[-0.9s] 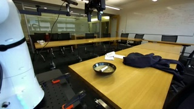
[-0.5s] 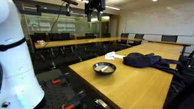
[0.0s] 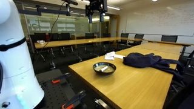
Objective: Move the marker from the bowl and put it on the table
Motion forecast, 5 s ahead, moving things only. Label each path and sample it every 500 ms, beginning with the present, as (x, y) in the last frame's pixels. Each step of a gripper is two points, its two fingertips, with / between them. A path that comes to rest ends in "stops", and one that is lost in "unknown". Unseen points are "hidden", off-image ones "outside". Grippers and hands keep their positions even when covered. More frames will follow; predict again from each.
white marker with black cap: (103, 69) (103, 69) (103, 69) (103, 69) (103, 69) (104, 69) (111, 60) (126, 66) (130, 75) (137, 85) (151, 88)
gripper: (102, 22)/(92, 24) (107, 45)/(97, 44) (108, 58)/(98, 56) (108, 67)/(99, 65) (106, 71)/(101, 70) (106, 70)/(104, 69) (113, 60)/(111, 60) (129, 66)/(126, 66) (132, 75)/(129, 75) (138, 70)/(128, 68) (134, 56)/(120, 55)

